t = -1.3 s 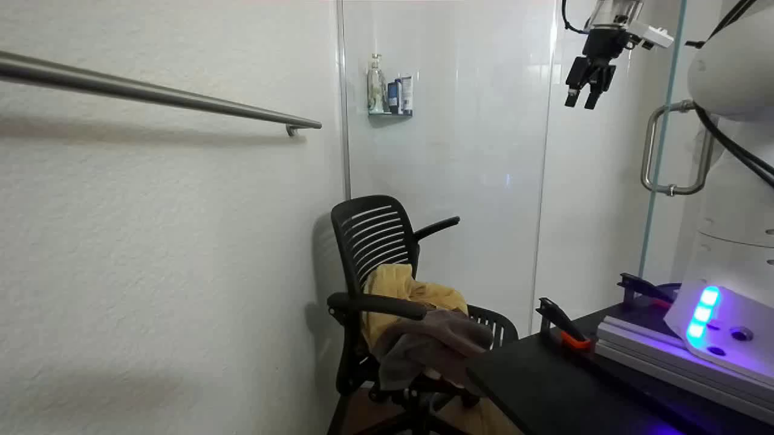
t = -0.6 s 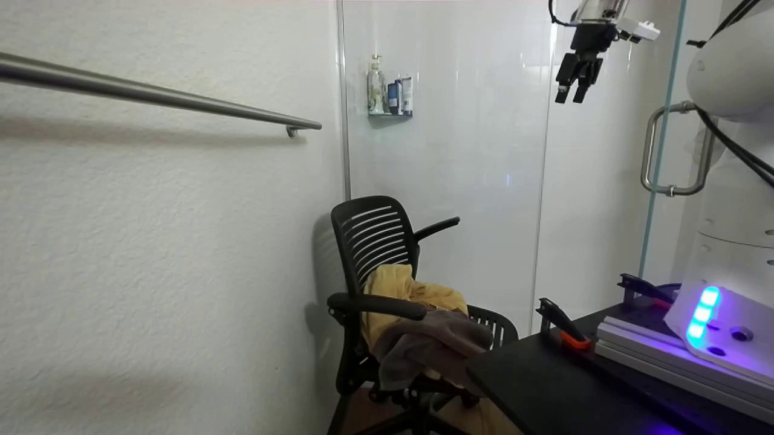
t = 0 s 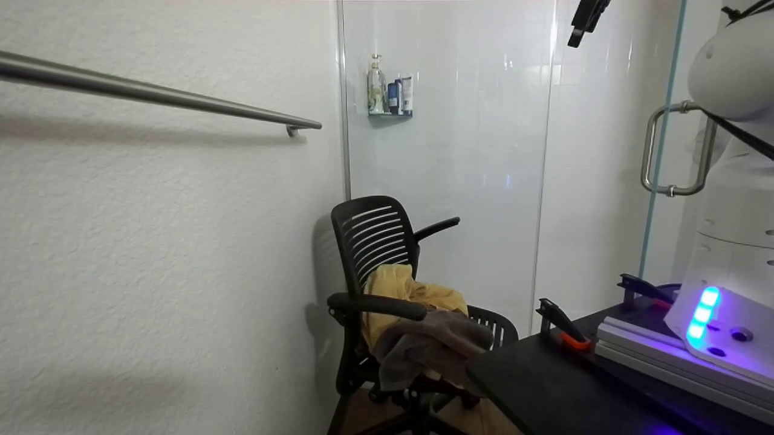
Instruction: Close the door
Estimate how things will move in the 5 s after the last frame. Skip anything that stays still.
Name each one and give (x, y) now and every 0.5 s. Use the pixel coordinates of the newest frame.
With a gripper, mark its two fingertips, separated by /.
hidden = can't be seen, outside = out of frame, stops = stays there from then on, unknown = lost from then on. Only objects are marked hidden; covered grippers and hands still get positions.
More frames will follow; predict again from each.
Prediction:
glass shower door with metal handle: (704, 163) (704, 163) (704, 163) (704, 163) (704, 163) (704, 163) (704, 163) (700, 163) (695, 163) (687, 163) (673, 163)
gripper: (586, 29)/(573, 44) outside outside outside outside outside outside outside outside outside/(630, 1) outside/(587, 10)

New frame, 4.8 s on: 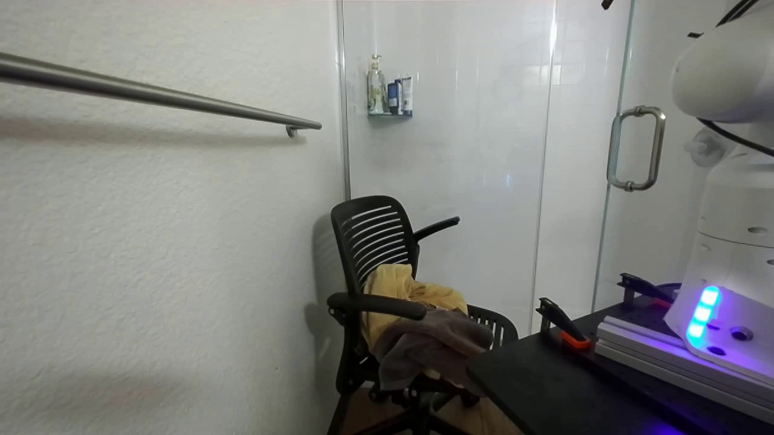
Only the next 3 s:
glass shower door with metal handle: (677, 163) (666, 163) (662, 163) (658, 163) (652, 163) (646, 163) (641, 163)
gripper: outside/(605, 5) (612, 5)/(579, 21) (628, 15)/(593, 29) (601, 38)/(572, 39) (593, 39)/(565, 40) (621, 33)/(589, 41) (616, 53)/(586, 65)

